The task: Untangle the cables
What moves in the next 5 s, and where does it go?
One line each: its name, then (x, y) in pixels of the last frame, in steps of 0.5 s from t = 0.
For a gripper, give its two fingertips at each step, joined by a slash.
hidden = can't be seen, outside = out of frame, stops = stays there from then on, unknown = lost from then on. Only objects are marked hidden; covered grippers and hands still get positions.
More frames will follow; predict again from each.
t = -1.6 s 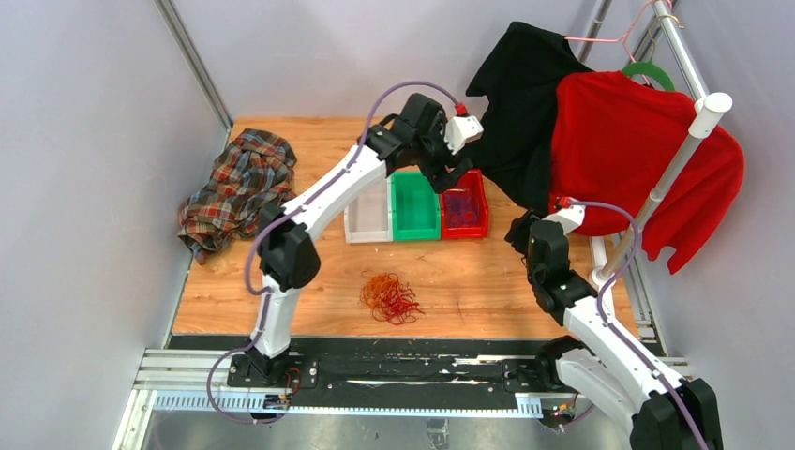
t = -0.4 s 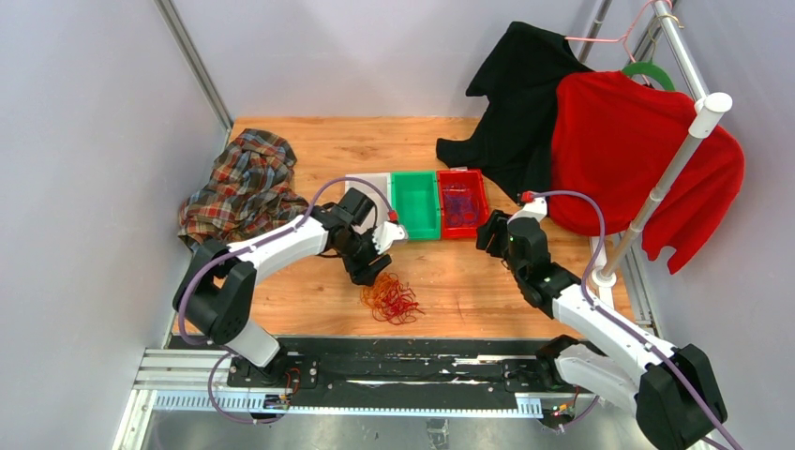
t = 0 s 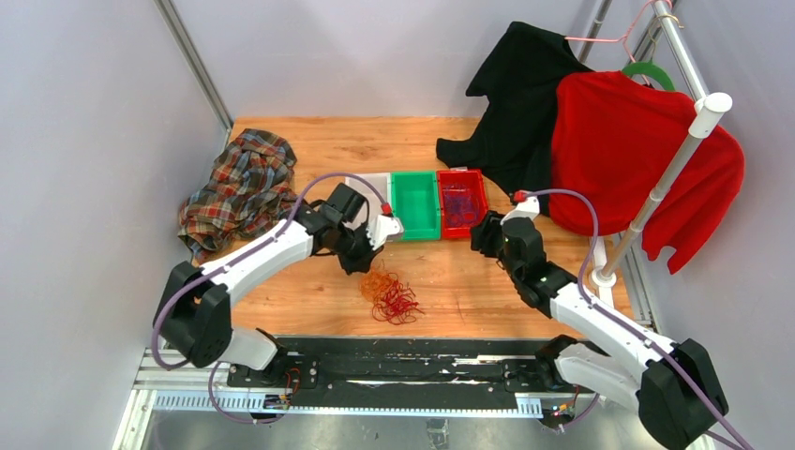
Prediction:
orange cable: (376, 282) (376, 269) (376, 255) (383, 235) (376, 203) (365, 195) (367, 219) (369, 231) stops
orange cable: (379, 286) (379, 275) (379, 264) (388, 250) (387, 242) (377, 248) (372, 260) stops
orange cable: (380, 288) (381, 280) (382, 272) (390, 264) (395, 264) (390, 268) (384, 272) stops
robot's left gripper: (369, 270)/(369, 270) (371, 244)/(371, 244) (373, 236)/(373, 236) (375, 234)/(375, 234) (362, 201)/(362, 201) (332, 139)/(332, 139) (356, 198)/(356, 198) (363, 214)/(363, 214) stops
robot's right gripper: (472, 229)/(488, 231) (404, 234)/(427, 223) (373, 253)/(393, 237) (369, 249)/(385, 240) (407, 268)/(412, 266) (434, 285)/(437, 284) (400, 216)/(425, 200) (364, 217)/(387, 194) (384, 201)/(397, 192) (404, 202)/(417, 196) (468, 199)/(471, 199)

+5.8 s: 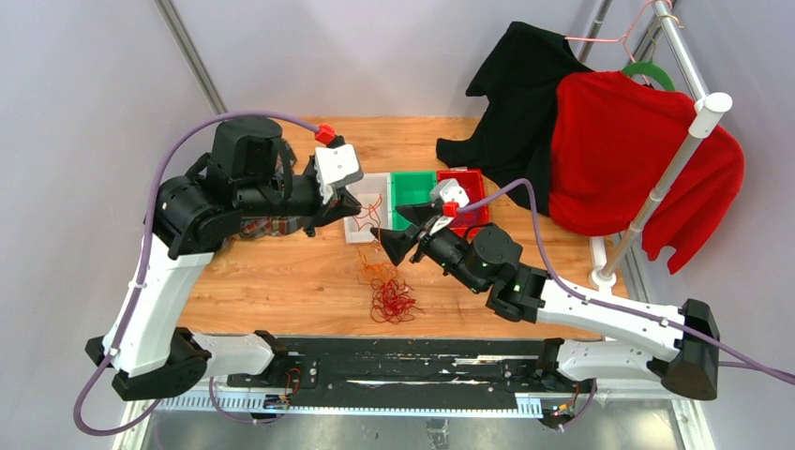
orange cable: (369, 223) (370, 225) (367, 227) (359, 201) (385, 190) (415, 197) (413, 201) stops
orange cable: (374, 262) (379, 259) (415, 234) (440, 247) (439, 253) (438, 255) (435, 254) (432, 253) (427, 253) (421, 256) (415, 245)
orange cable: (379, 272) (382, 270) (402, 266) (421, 268) (422, 268) (422, 269) (421, 269) (419, 270) stops
robot's left gripper: (362, 210)/(362, 210) (359, 213)/(359, 213) (349, 208)/(349, 208) (330, 155)/(330, 155) (383, 163)/(383, 163) (418, 161)/(418, 161) (414, 194)/(415, 197) (409, 176)/(422, 207) (422, 191)/(427, 224) (426, 214)/(429, 226) (426, 218)/(426, 218)
robot's right gripper: (371, 229)/(392, 209) (383, 204)/(384, 203) (453, 192)/(454, 192) (472, 229)/(473, 229) (471, 233)/(472, 233) (477, 233)/(478, 233) (479, 227)/(479, 227) (474, 221)/(475, 221) (445, 218)/(446, 218) (435, 216)/(436, 215) (422, 211)/(429, 208)

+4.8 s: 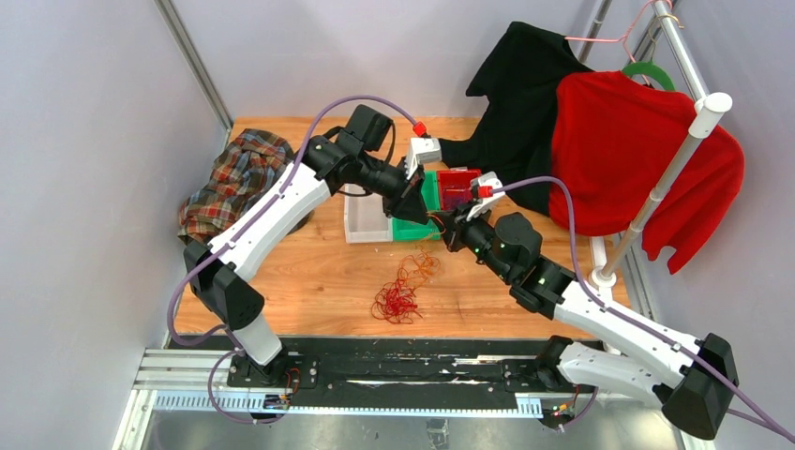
orange cable: (421, 255) (404, 228) (388, 201) (341, 137) (312, 90) (363, 118) (413, 139) (421, 165) (418, 192) (415, 205) (415, 205)
orange cable: (416, 270) (408, 268) (400, 267) (408, 267) (420, 268) (427, 271) (436, 278) (444, 282) (450, 282) (458, 284) (477, 289)
robot's left gripper: (429, 221)/(429, 221) (416, 196)/(416, 196) (381, 165)/(381, 165) (314, 81)/(314, 81) (269, 10)/(269, 10) (355, 58)/(355, 58) (415, 93)/(415, 93) (423, 115)/(423, 115) (419, 171)/(419, 171) (409, 199)/(415, 208) (404, 169)/(416, 203)
robot's right gripper: (432, 214)/(433, 213) (410, 213)/(415, 211) (405, 232)/(407, 232) (424, 258)/(427, 257) (431, 272)/(436, 270) (436, 250)/(442, 249) (454, 246)/(460, 245) (461, 248)/(467, 248) (466, 248)/(471, 248) (468, 234)/(470, 233) (456, 210)/(457, 210)

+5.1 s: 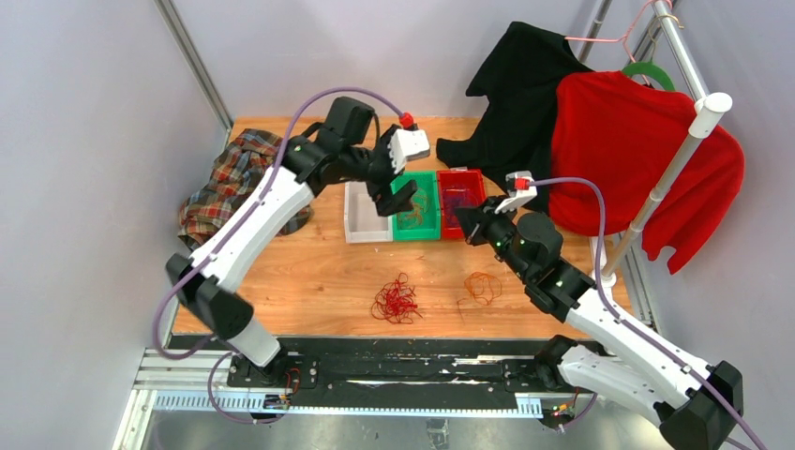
orange cable: (479, 290) (479, 287) (475, 281) (436, 257) (426, 235) (417, 213) (415, 199) stops
robot's left gripper: (405, 172)/(414, 208) (403, 198)/(410, 233) (403, 200)/(410, 234) (417, 226)/(419, 260) (422, 242)/(421, 247) (418, 199)/(418, 199) (415, 172)/(415, 172) (413, 180)/(413, 180) (406, 180)/(420, 206) (382, 222)/(393, 254) (376, 274)/(385, 301)
robot's right gripper: (455, 209)/(455, 209) (469, 260)/(495, 261) (480, 280)/(481, 280) (448, 243)/(449, 243) (423, 252)/(424, 252) (431, 246)/(444, 241) (454, 250)/(479, 245) (467, 253)/(493, 249) (468, 256)/(494, 254) (454, 263)/(479, 258) (446, 266)/(467, 260)

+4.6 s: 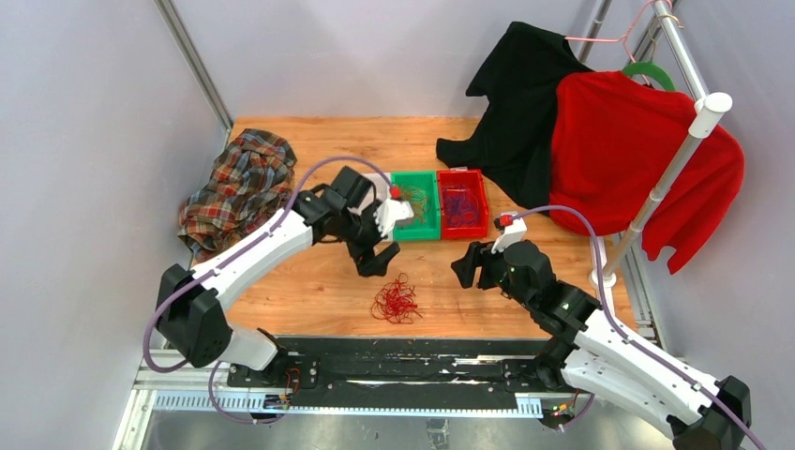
red cable: (396, 301) (396, 301) (396, 298) (397, 295) (399, 295) (399, 295) (395, 290) (389, 281) (389, 272) (390, 256) (388, 226)
tangled red cable bundle: (396, 302) (396, 302) (395, 301) (396, 298) (396, 298) (396, 298) (392, 296) (384, 291) stops
robot's left gripper: (376, 244)/(386, 273) (380, 274)/(388, 299) (389, 283)/(389, 283) (394, 260)/(394, 260) (381, 257)/(387, 279) (386, 285)/(395, 299) (388, 288)/(388, 288) (390, 264)/(390, 264) (395, 256)/(395, 256) (393, 246)/(393, 246) (365, 184)/(365, 184)
robot's right gripper: (453, 264)/(476, 259) (445, 266)/(465, 260) (446, 277)/(466, 269) (416, 281)/(436, 264) (404, 270)/(427, 254) (440, 278)/(464, 266) (436, 281)/(459, 269) (393, 272)/(416, 254) (388, 254)/(414, 240) (411, 241)/(426, 239) (435, 263)/(441, 263)

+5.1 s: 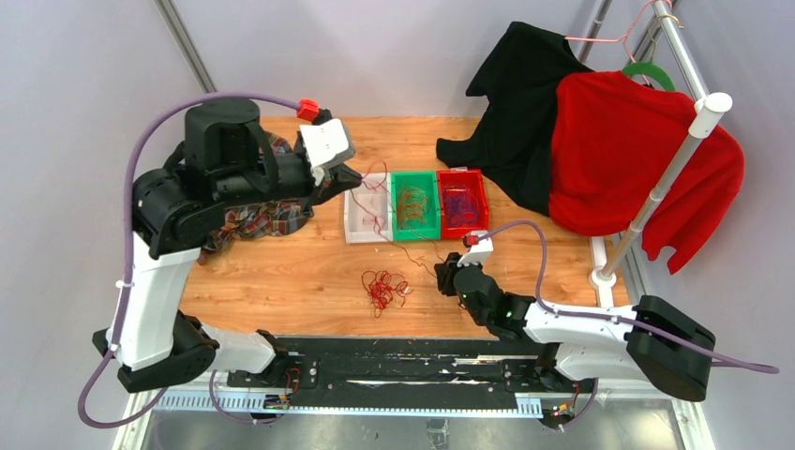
red cable: (388, 221) (377, 201) (343, 187) (321, 174) (333, 156) (323, 134) (331, 130) (344, 122) (353, 147) (362, 173) (366, 200)
robot's left gripper: (363, 181)/(363, 181) (331, 125)/(331, 125) (308, 66)/(308, 66) (302, 52)/(302, 52) outside outside outside outside (352, 3)/(352, 3) (371, 65)/(371, 65) (379, 112)/(379, 112)
robot's right gripper: (436, 264)/(442, 264) (446, 275)/(451, 275) (430, 270)/(448, 265) (430, 268)/(448, 262) (432, 271)/(451, 265) (433, 272)/(452, 267) (427, 269)/(446, 263) (429, 268)/(448, 262) (438, 268)/(458, 263) stops

